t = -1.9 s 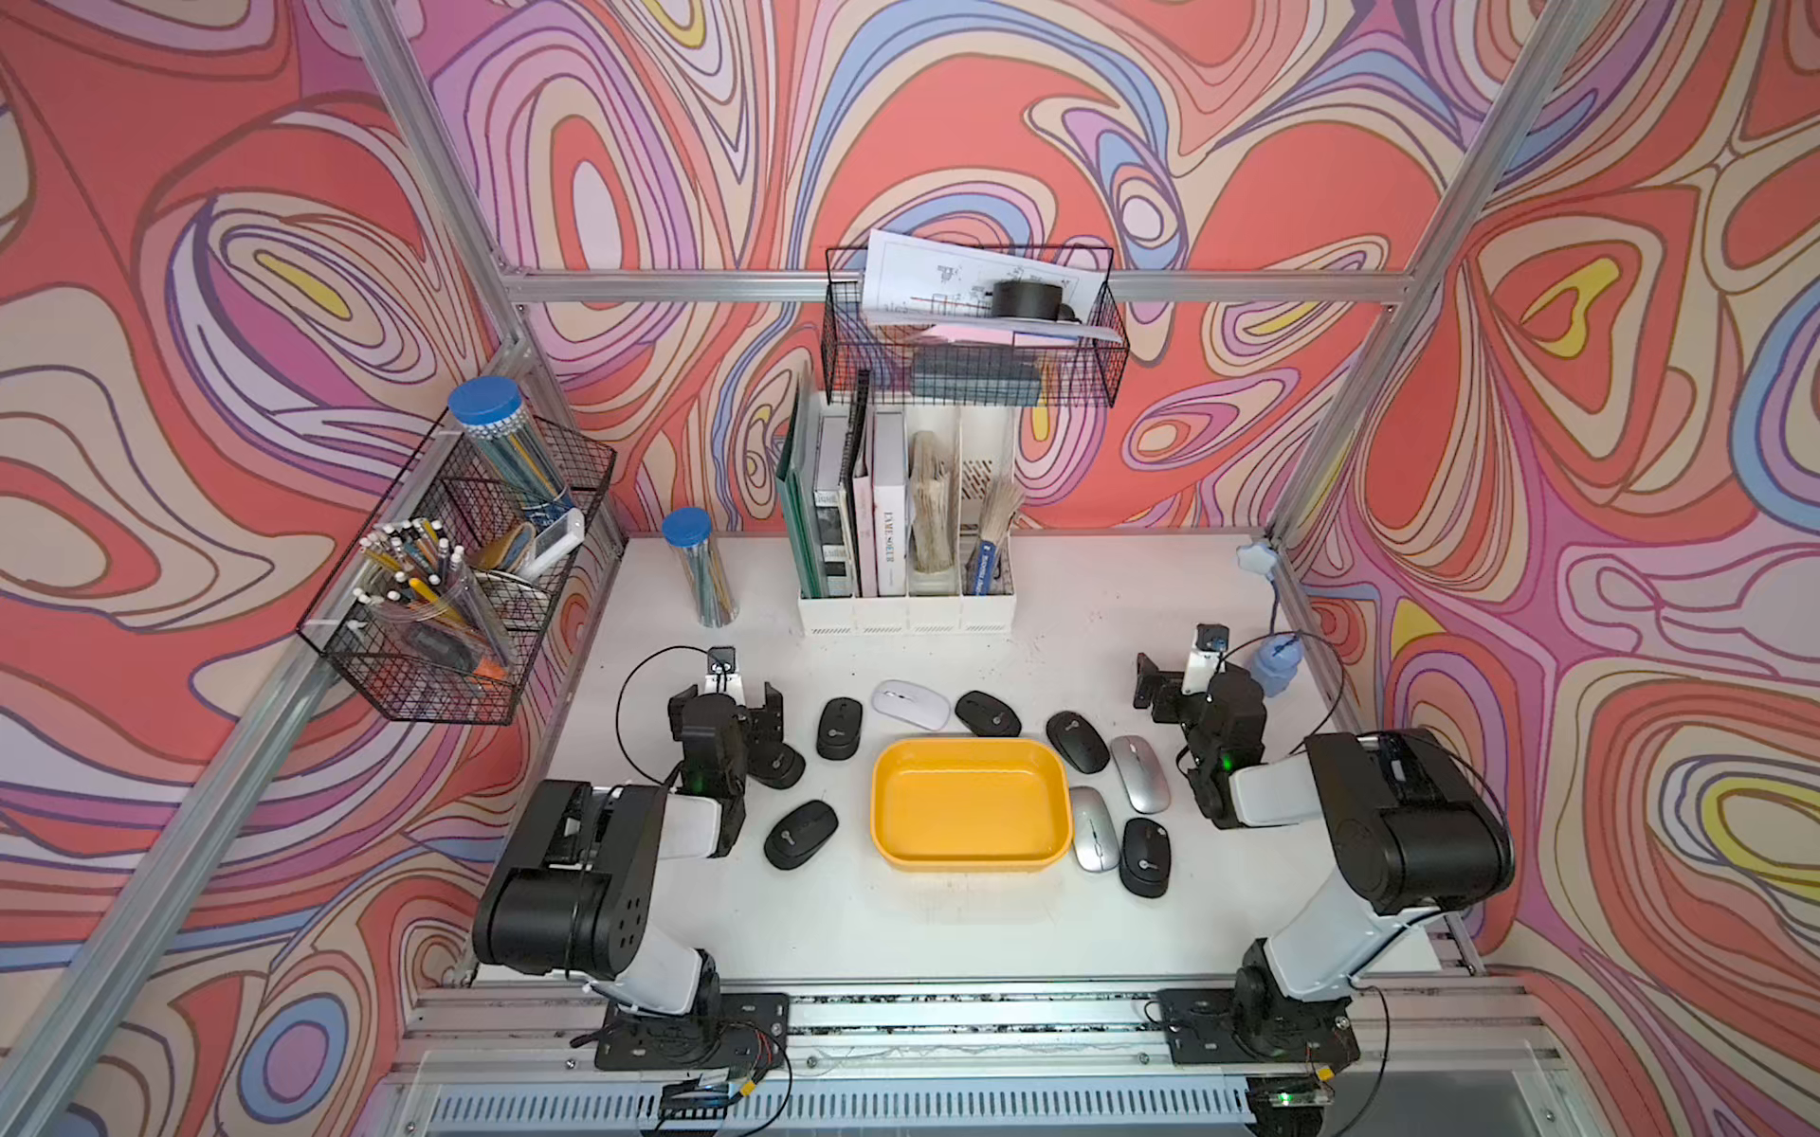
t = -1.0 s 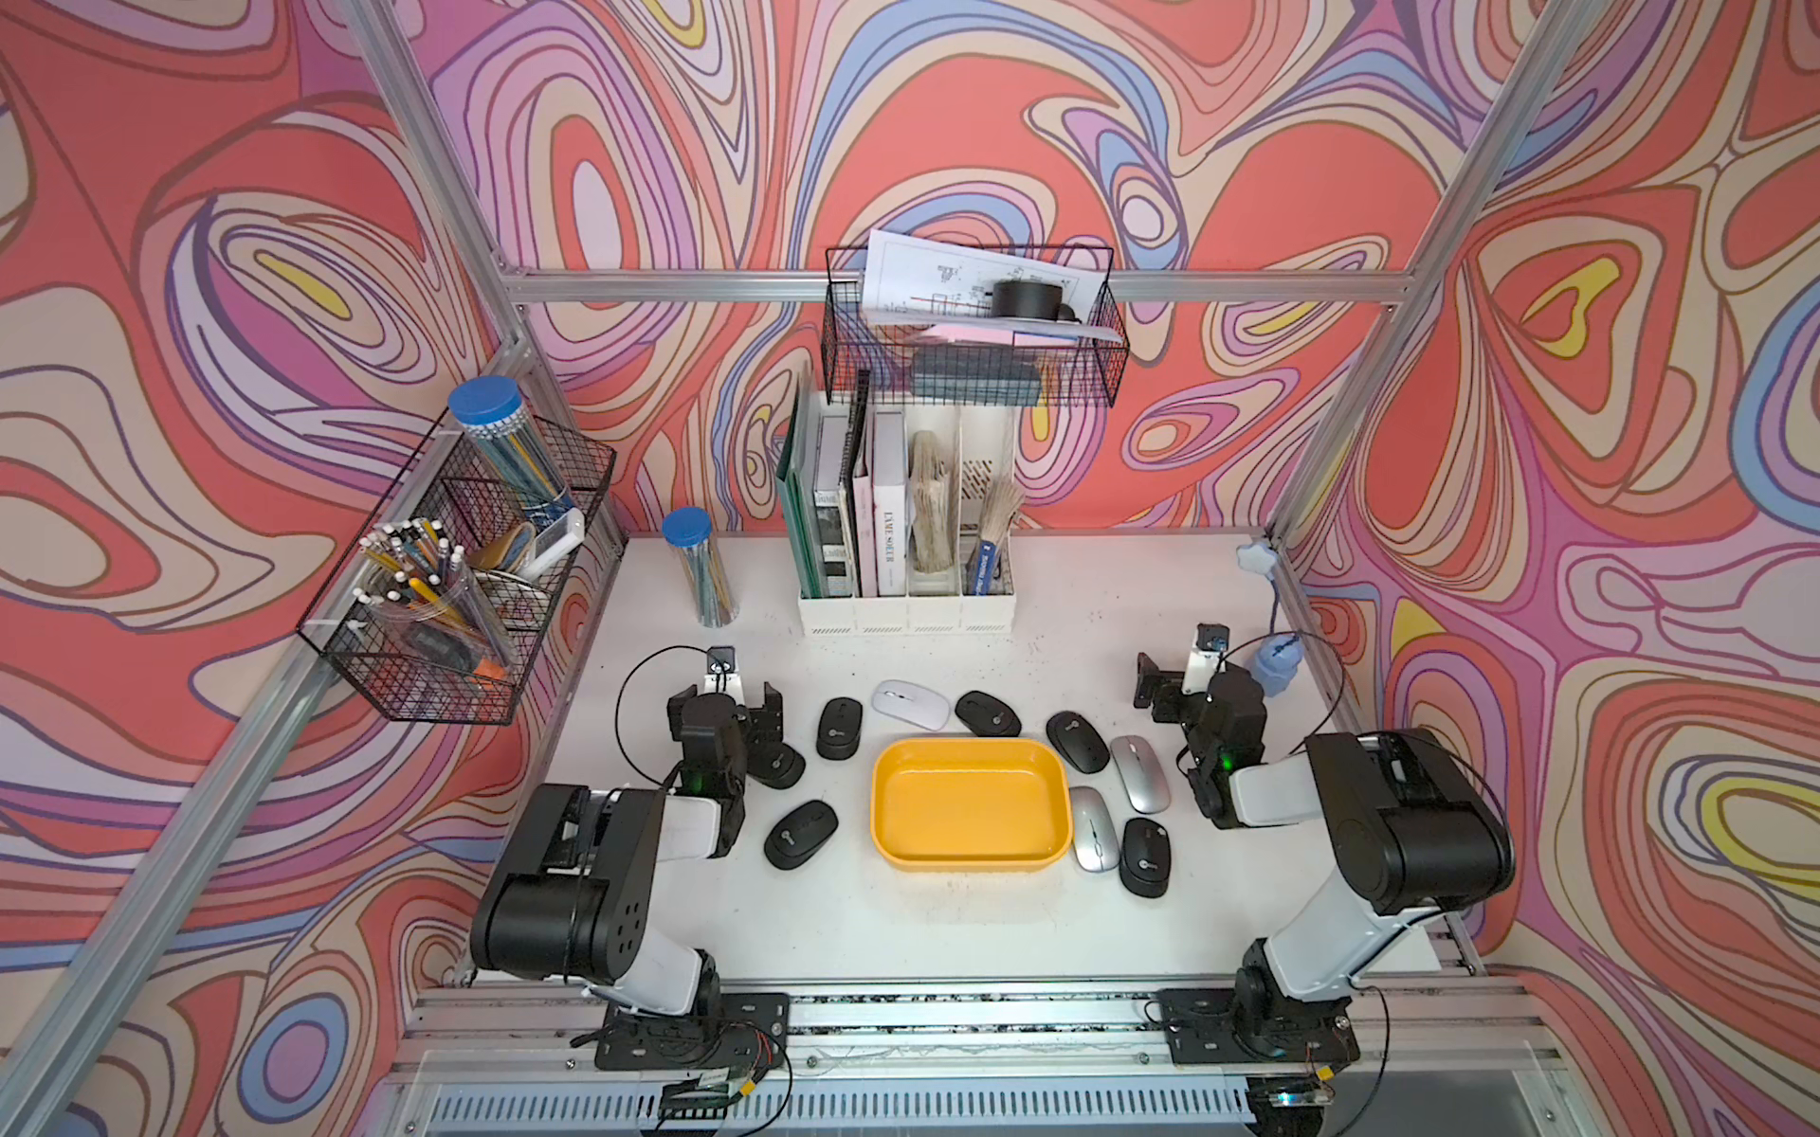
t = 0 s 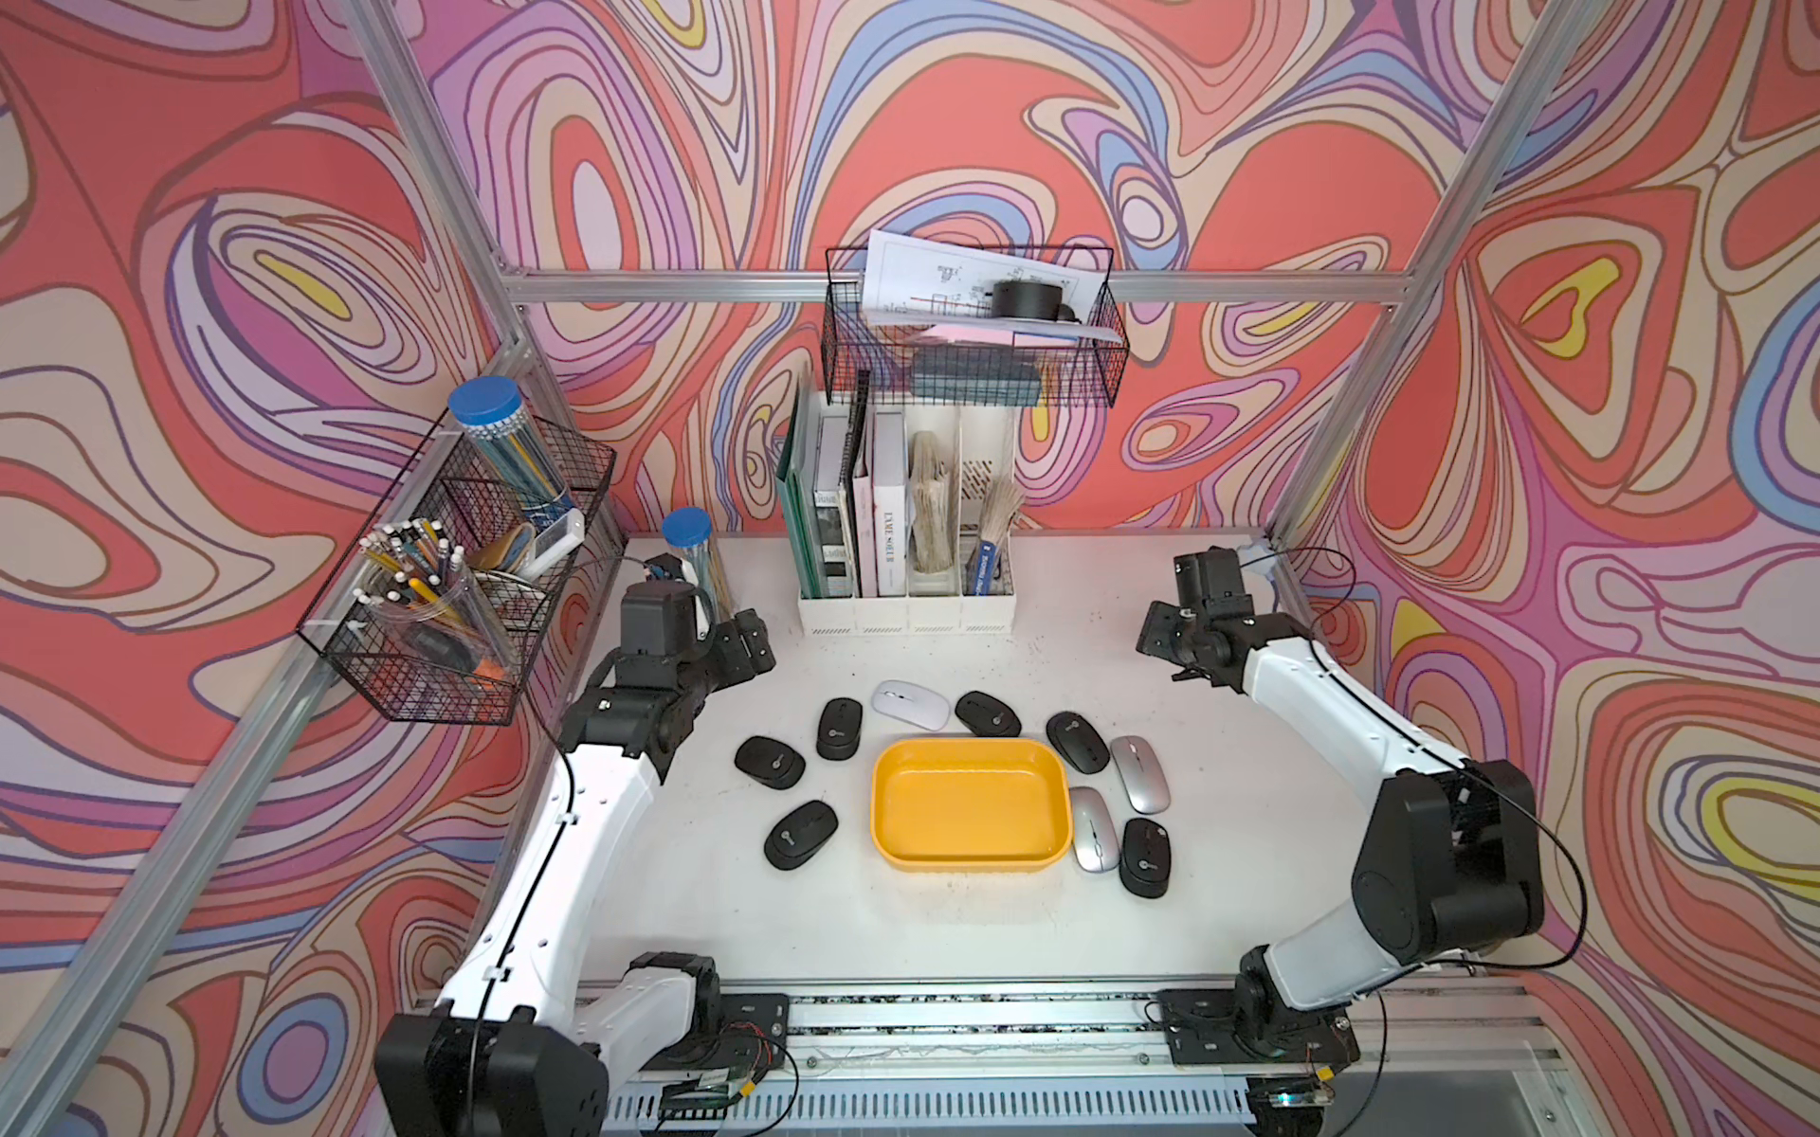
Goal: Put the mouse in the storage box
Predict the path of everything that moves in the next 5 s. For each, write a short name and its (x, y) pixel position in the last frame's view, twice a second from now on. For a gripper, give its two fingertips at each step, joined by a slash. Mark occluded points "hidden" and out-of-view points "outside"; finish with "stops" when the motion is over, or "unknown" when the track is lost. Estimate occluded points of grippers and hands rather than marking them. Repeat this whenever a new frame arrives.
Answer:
silver mouse: (1140, 773) (1140, 773) (1140, 773) (1140, 773) (1139, 773) (1140, 770) (1152, 763) (1115, 745) (1018, 790) (1012, 802) (1015, 807)
robot's left gripper: (699, 648)/(763, 626) (866, 686)/(918, 682) (969, 727)/(1022, 724) (985, 739)/(1035, 732) (999, 743)/(1047, 734) (1023, 775)/(1067, 766) (1021, 777)/(1066, 768) (990, 766)/(1034, 757) (917, 784)/(961, 769) (900, 781)/(947, 767) (898, 780)/(945, 767)
robot's right gripper: (1150, 629)/(1198, 646) (1149, 691)/(1206, 705) (1128, 750)/(1190, 764) (1119, 784)/(1183, 792) (1111, 782)/(1170, 788) (1114, 778)/(1156, 783) (1133, 768)/(1177, 775) (1091, 746)/(1136, 749) (992, 792)/(1037, 790) (987, 804)/(1031, 804) (994, 813)/(1038, 812)

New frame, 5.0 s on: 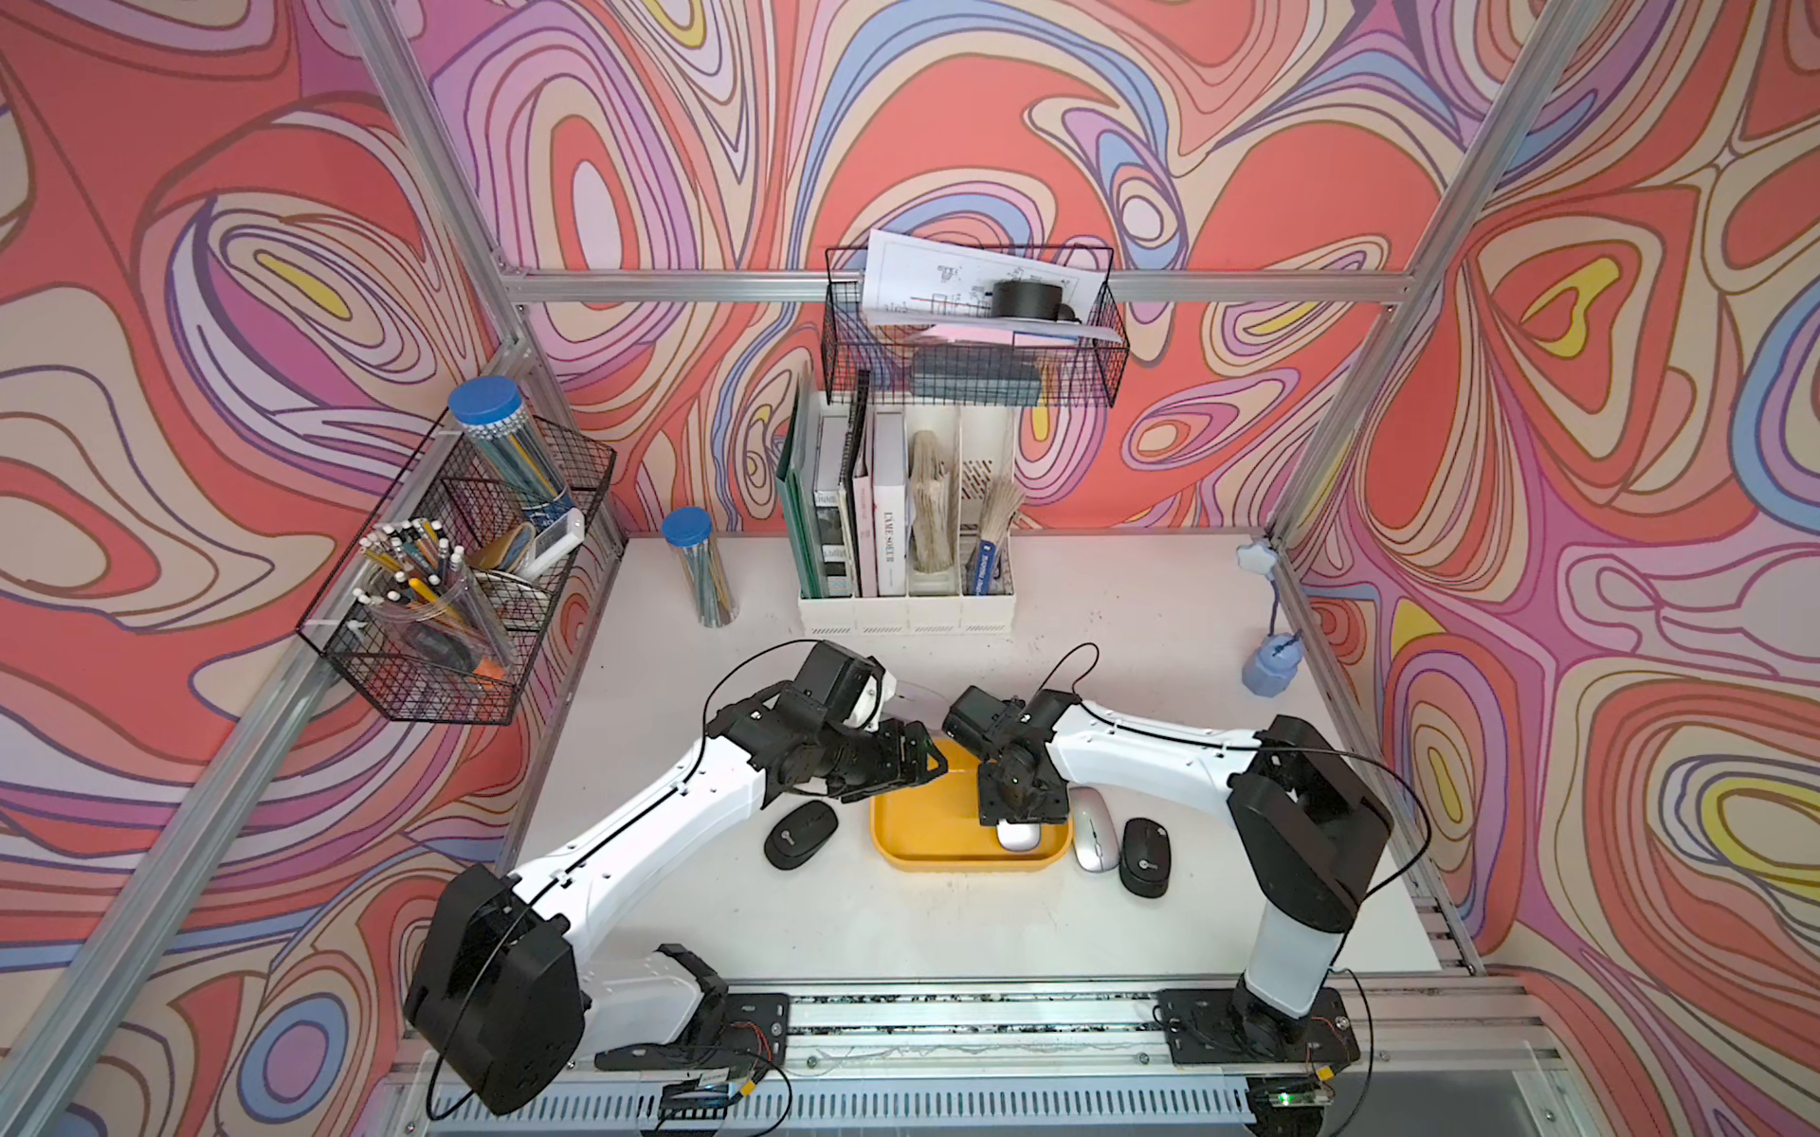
robot's left gripper: (898, 780)/(945, 767) (891, 777)/(940, 764) (900, 790)/(948, 775) (871, 788)/(923, 774) (843, 772)/(902, 764) (877, 763)/(932, 753) (889, 762)/(941, 751) (893, 760)/(945, 749) (926, 778)/(976, 768) (936, 777)/(985, 767) (984, 786)/(1028, 776)
robot's right gripper: (994, 813)/(1038, 812) (998, 818)/(1041, 816) (995, 819)/(1043, 817) (991, 808)/(1042, 805) (1003, 748)/(1060, 744) (1079, 725)/(1134, 721) (1056, 742)/(1110, 730) (1059, 743)/(1109, 733) (1064, 745)/(1110, 739) (1073, 745)/(1115, 742) (1067, 717)/(1110, 718)

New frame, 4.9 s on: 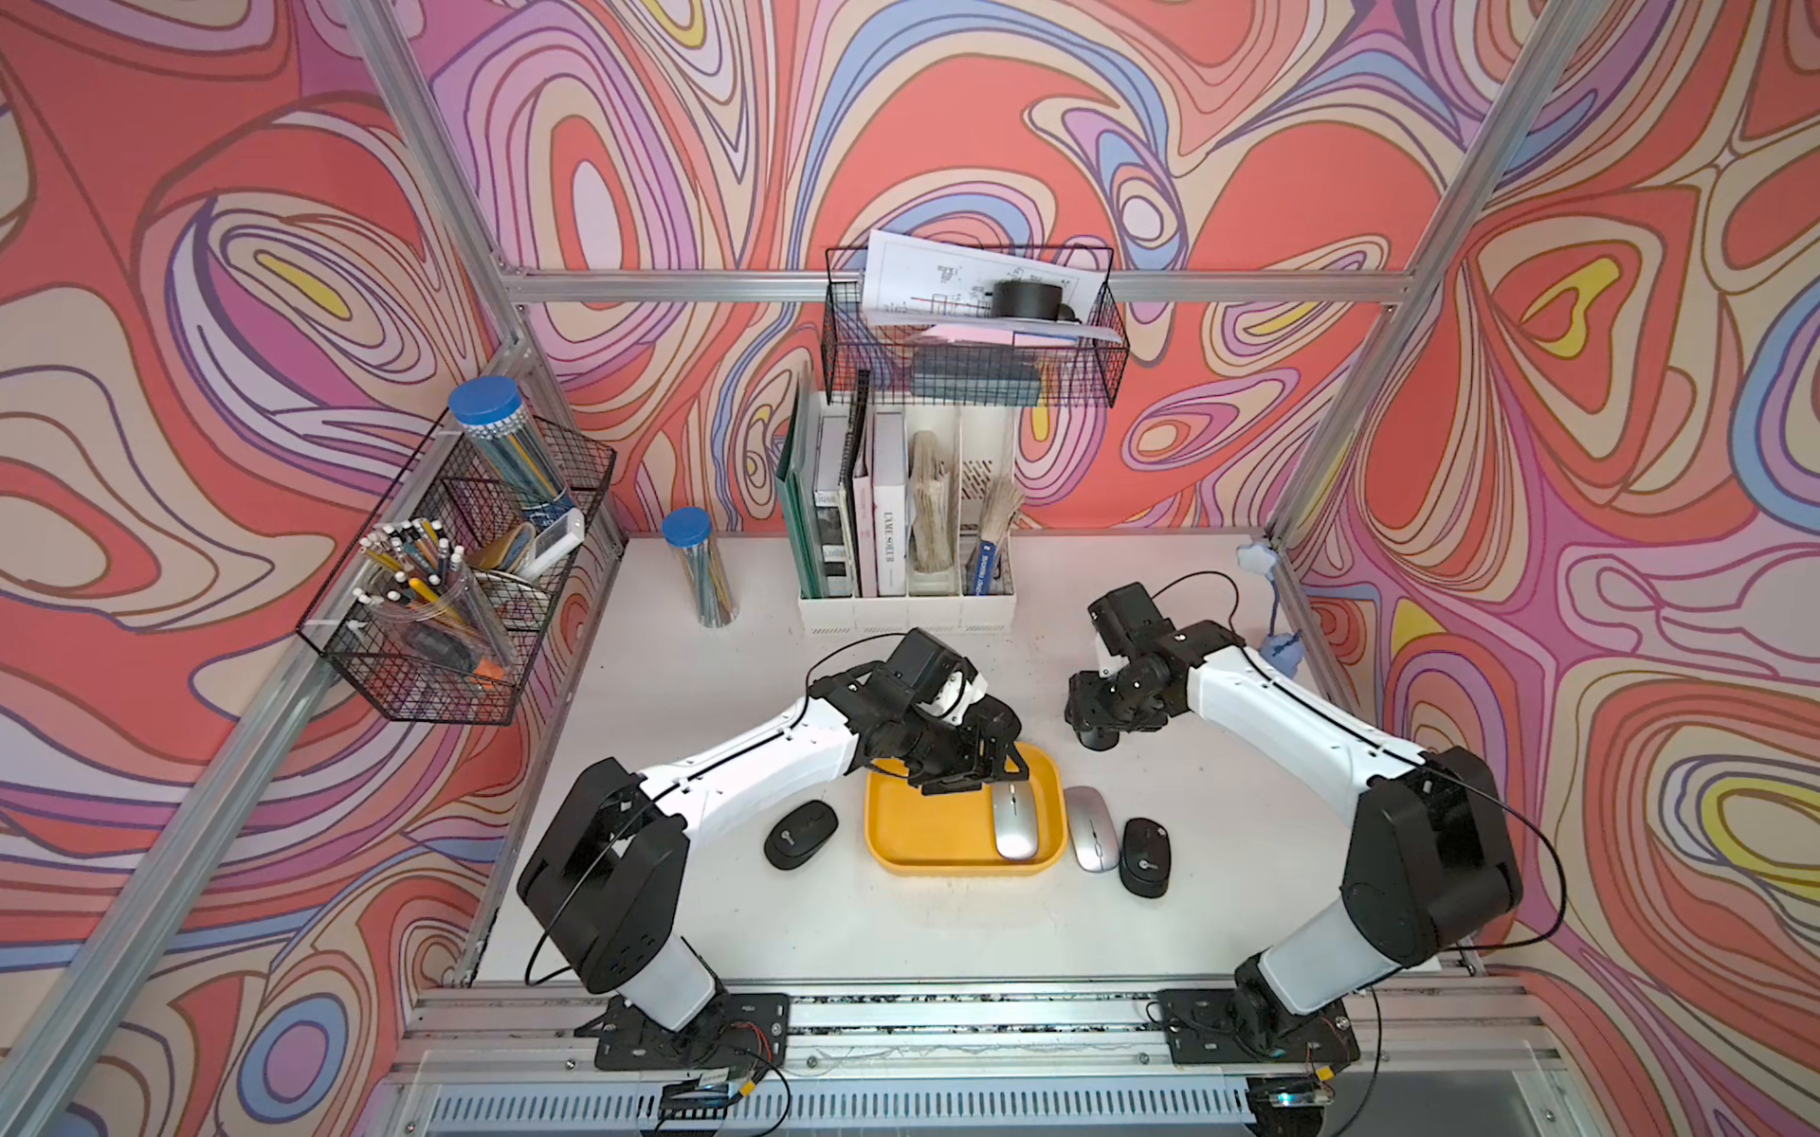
dark grey mouse: (1092, 716) (1051, 729) (1003, 758) (963, 788) (963, 804) stops
robot's left gripper: (981, 785)/(1027, 776) (973, 766)/(1015, 754) (878, 752)/(921, 732) (863, 780)/(907, 760) (859, 785)/(903, 766) (857, 788)/(902, 768) (859, 795)/(905, 774) (839, 795)/(892, 774) (822, 769)/(884, 753) (807, 748)/(869, 737) (812, 726)/(872, 722)
robot's right gripper: (1070, 717)/(1113, 717) (1033, 737)/(1077, 735) (967, 773)/(1012, 768) (937, 794)/(981, 793) (940, 809)/(984, 808) (948, 813)/(991, 811) (947, 817)/(993, 814) (940, 815)/(991, 811) (938, 808)/(994, 802) (958, 728)/(1018, 719) (943, 699)/(991, 692)

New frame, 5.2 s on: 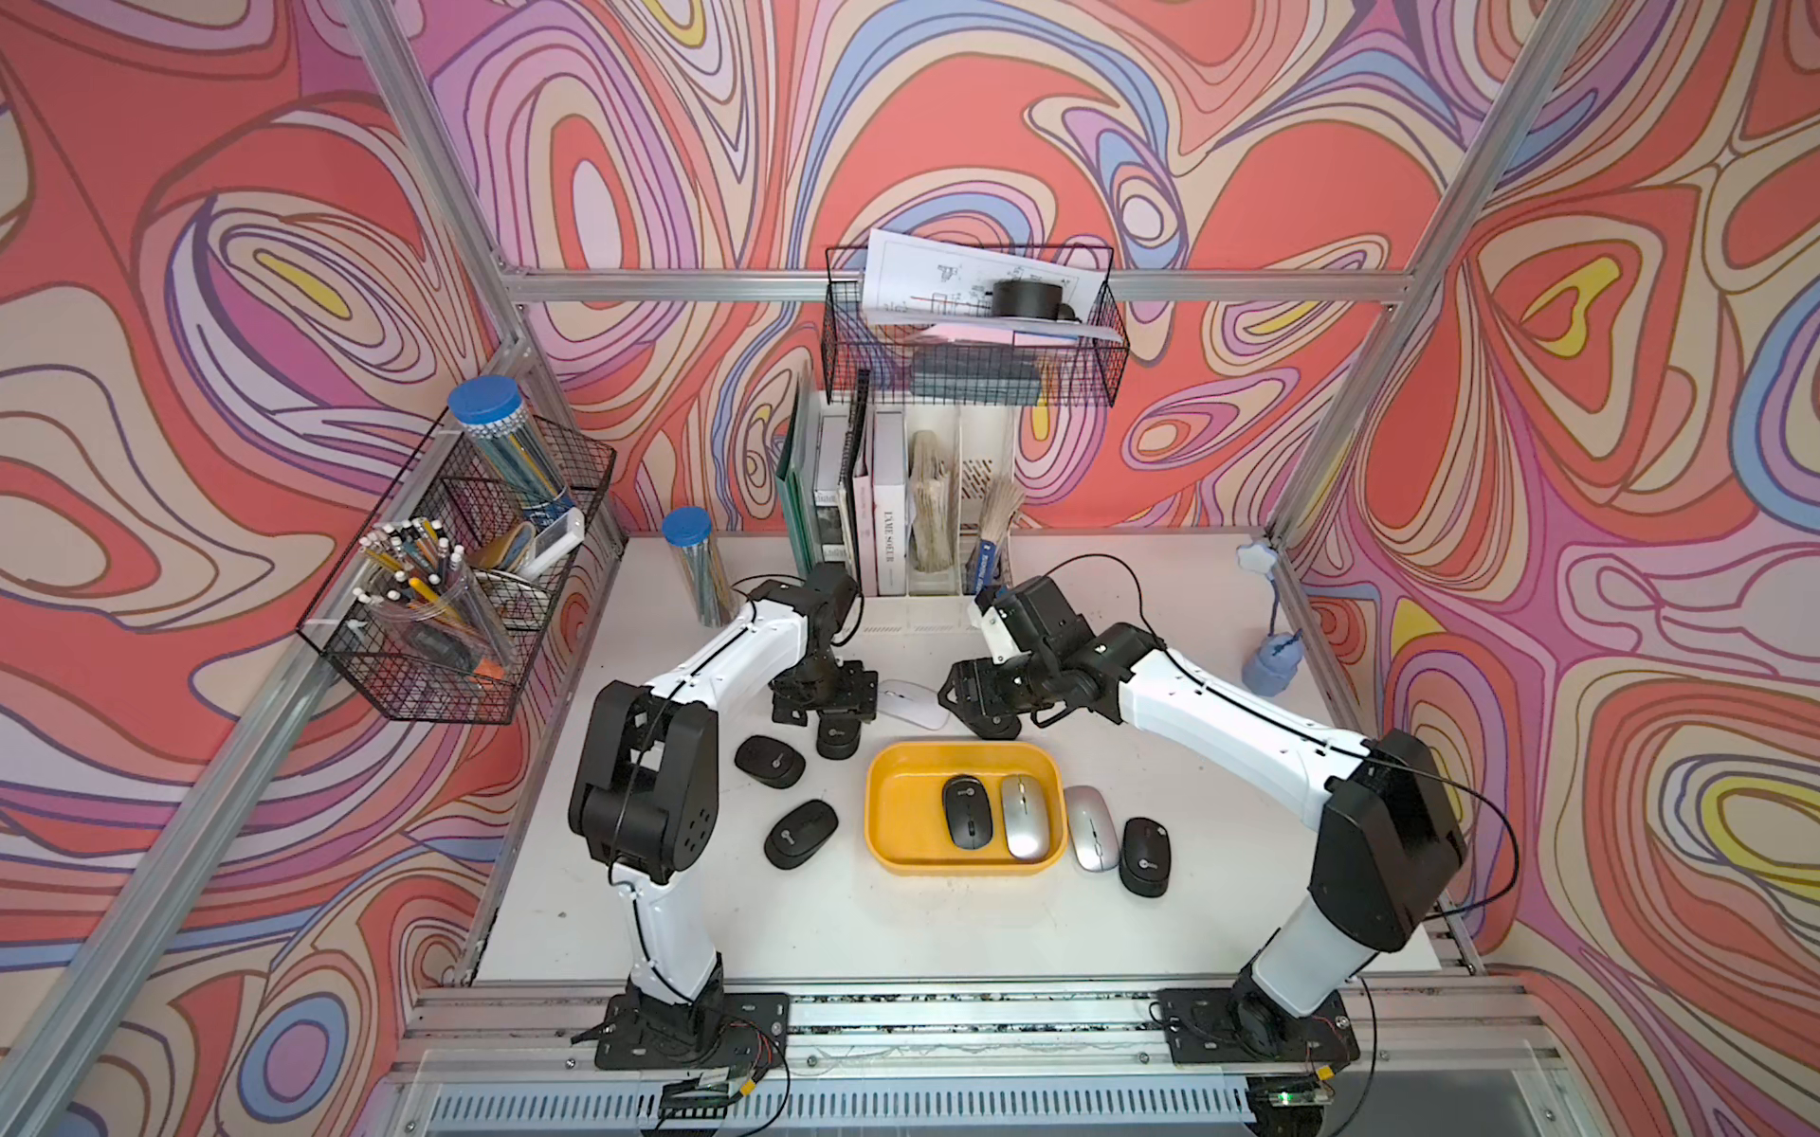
black mouse: (839, 728) (839, 728) (836, 731) (829, 728) (826, 724) (840, 727) (886, 762) (922, 794) (927, 801) (919, 807) (917, 814)
robot's left gripper: (808, 723)/(869, 720) (805, 729)/(863, 728) (812, 733)/(862, 733) (815, 738)/(853, 737) (807, 721)/(849, 721) (824, 726)/(869, 728) (869, 768)/(916, 770) (902, 799)/(948, 799) (907, 806)/(953, 806) (898, 813)/(943, 814) (897, 819)/(941, 820)
robot's right gripper: (942, 699)/(988, 694) (939, 699)/(984, 693) (941, 705)/(985, 700) (940, 704)/(982, 700) (932, 709)/(972, 706) (933, 738)/(971, 731) (989, 749)/(1035, 739) (1014, 761)/(1062, 751) stops

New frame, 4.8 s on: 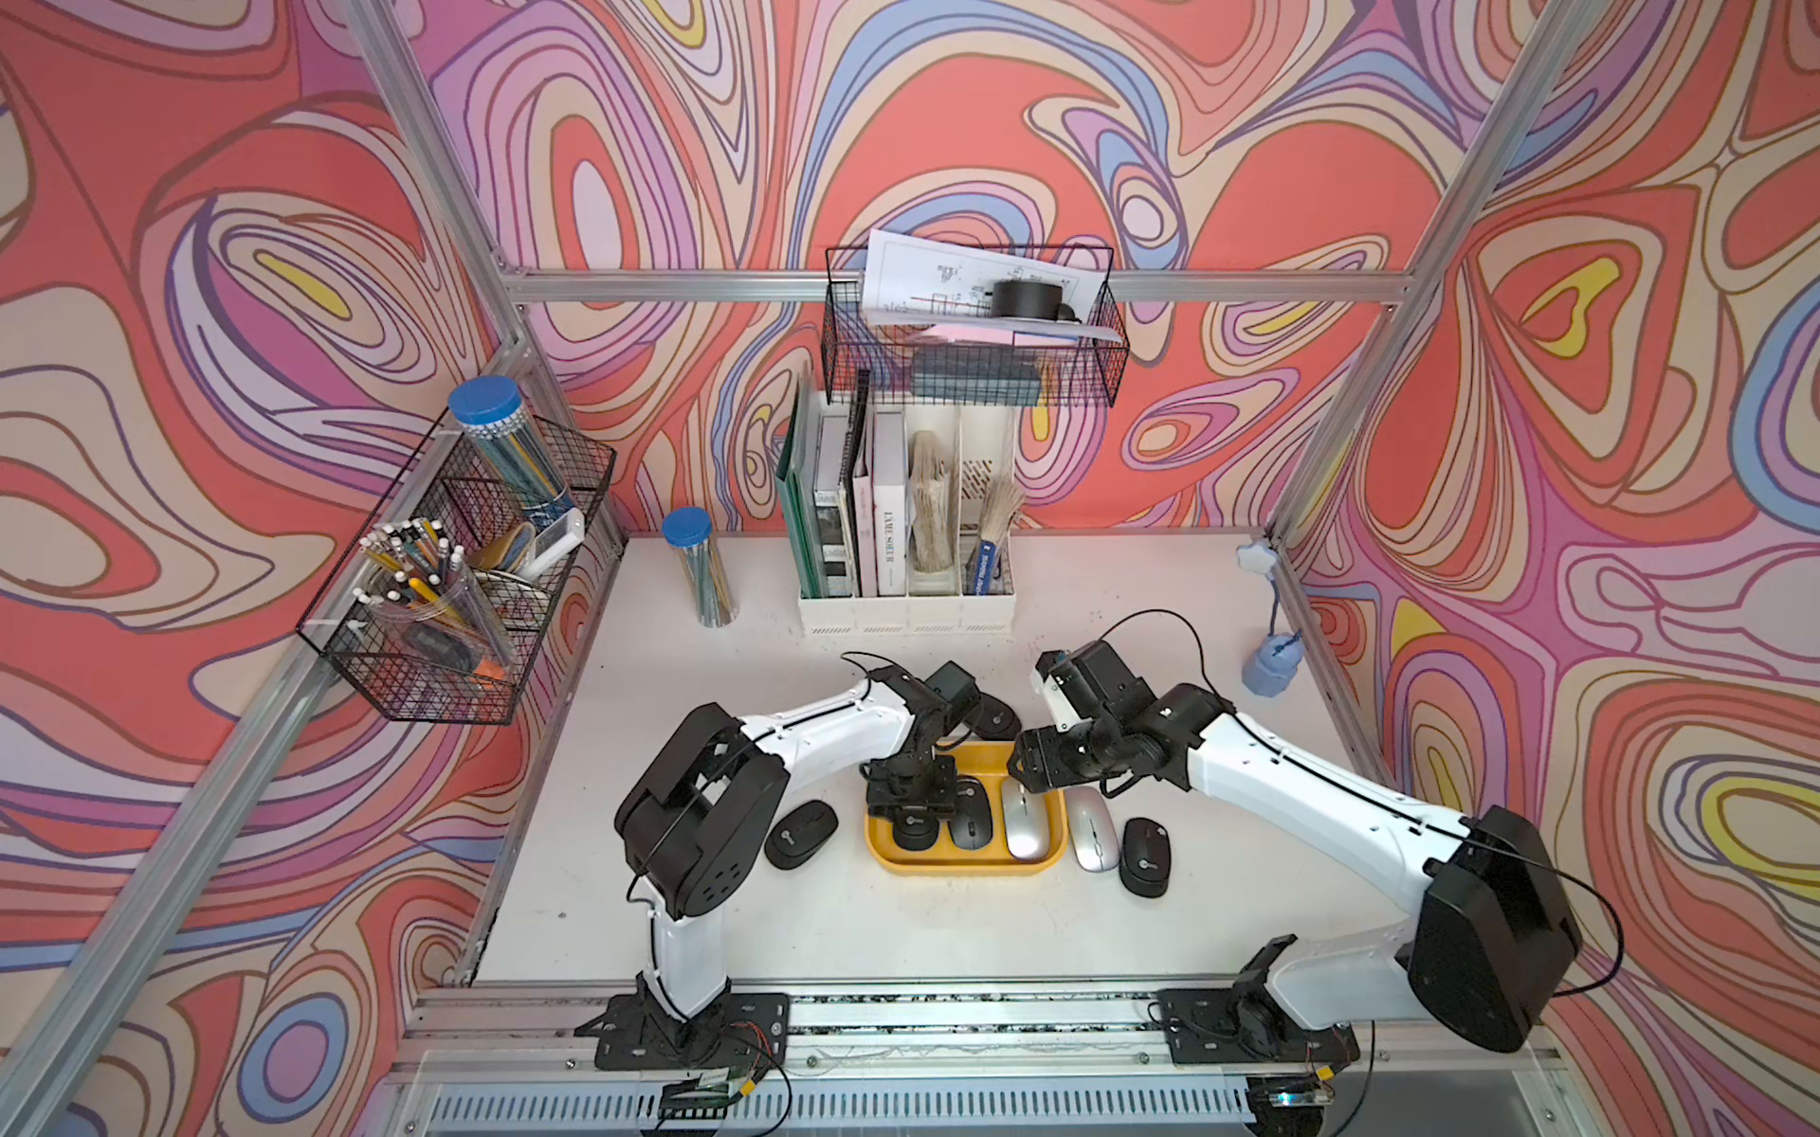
black mouse: hidden hidden hidden (768, 762) (768, 762) (768, 762) (768, 762) (768, 762) (771, 760) (773, 753) (791, 733)
robot's left gripper: (897, 818)/(942, 819) (894, 819)/(945, 821) (899, 793)/(958, 794) (824, 777)/(889, 779) (782, 806)/(836, 765) (758, 785)/(793, 729) (761, 792)/(794, 739) (760, 788)/(790, 741) (765, 781)/(792, 745) (761, 770)/(793, 737) (778, 741)/(820, 719)
robot's right gripper: (1013, 768)/(1062, 759) (1012, 769)/(1060, 761) (1011, 766)/(1059, 758) (1008, 758)/(1055, 750) (997, 749)/(1044, 739) (960, 741)/(1001, 732) (893, 721)/(932, 711) (894, 721)/(932, 711) (894, 725)/(932, 715) (895, 730)/(933, 721) (910, 732)/(950, 722)

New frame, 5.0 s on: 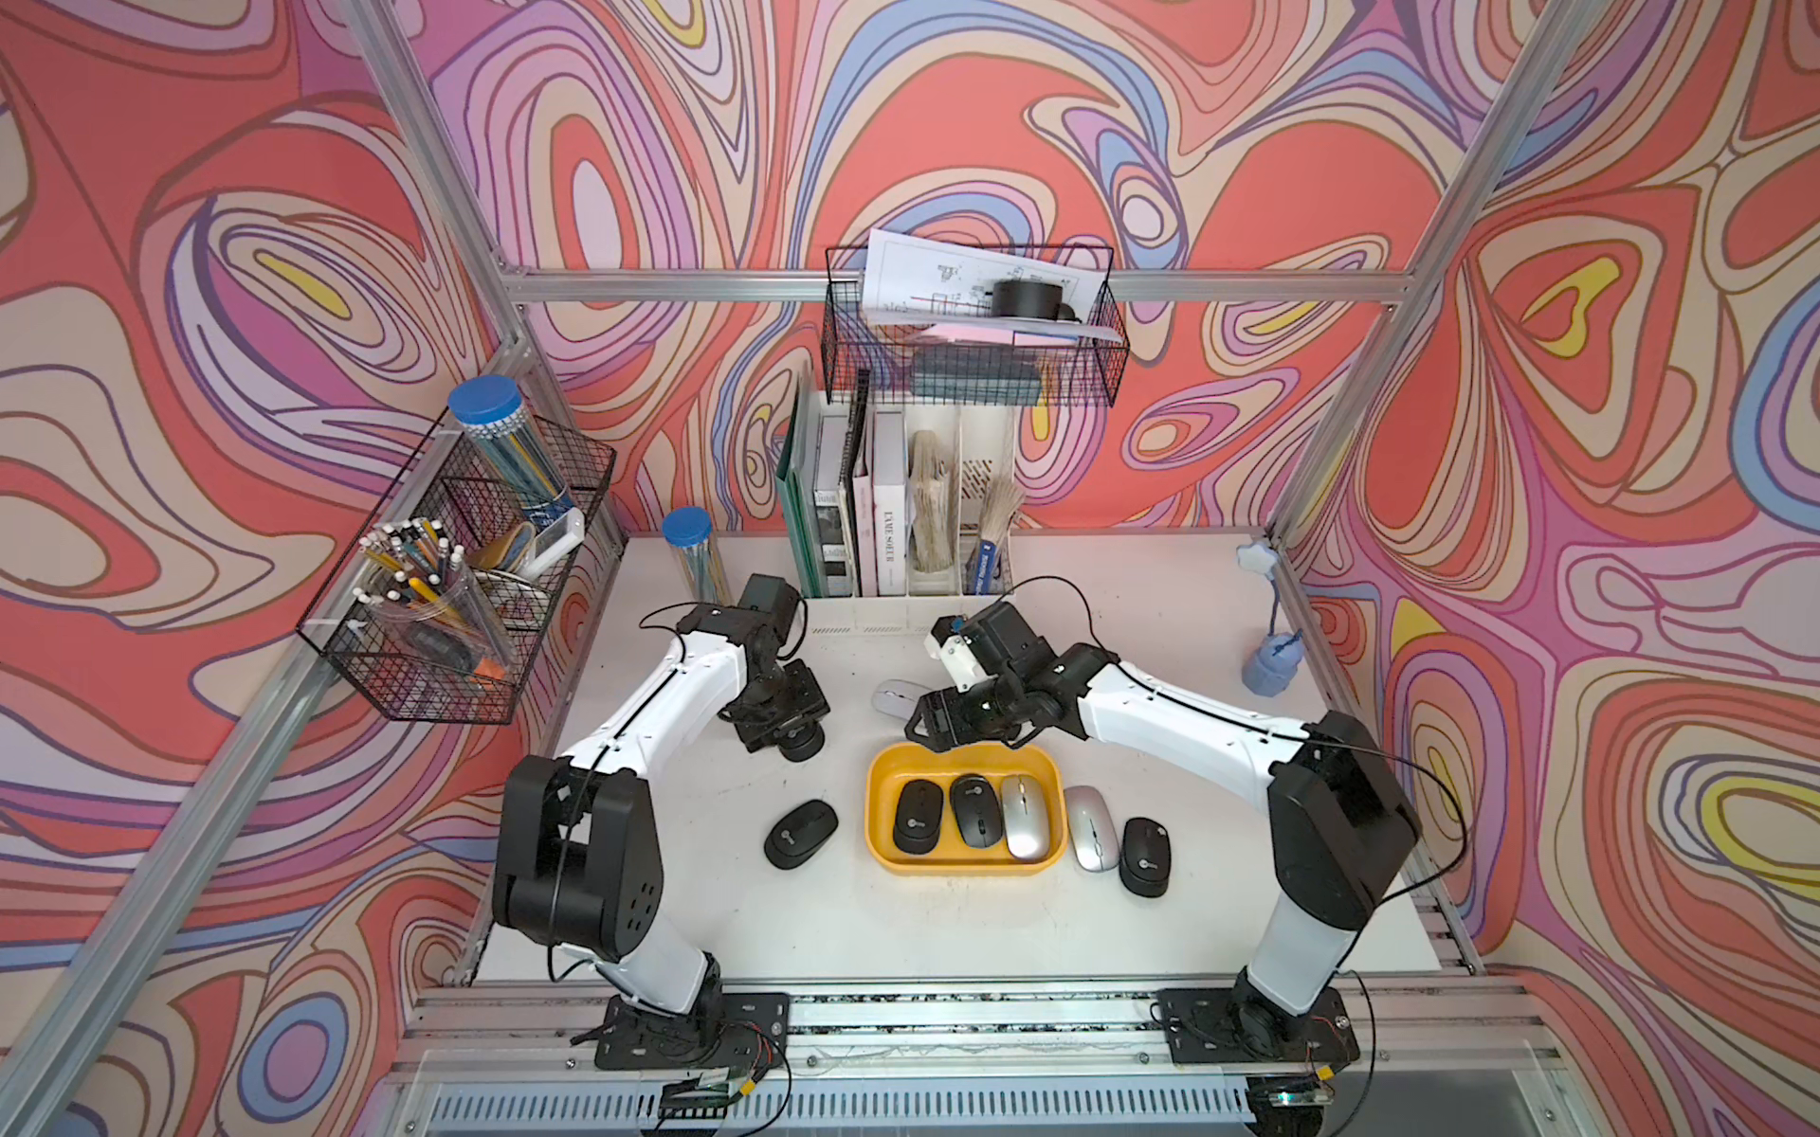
black mouse: (791, 733) (854, 762) (901, 793) stops
robot's left gripper: (778, 741)/(820, 719) (857, 767)/(905, 763) (887, 794)/(935, 798) (892, 810)/(940, 814) (887, 800)/(936, 806) (884, 801)/(934, 808) (876, 788)/(933, 797) (894, 750)/(955, 754) (906, 767)/(966, 771) stops
robot's right gripper: (910, 732)/(950, 722) (968, 735)/(1009, 728) (997, 772)/(1037, 767) (1004, 776)/(1045, 771) (1005, 777)/(1047, 772) (1007, 779)/(1051, 773) (1008, 780)/(1052, 774) (1096, 785)/(1161, 800) (1125, 850)/(1191, 872) stops

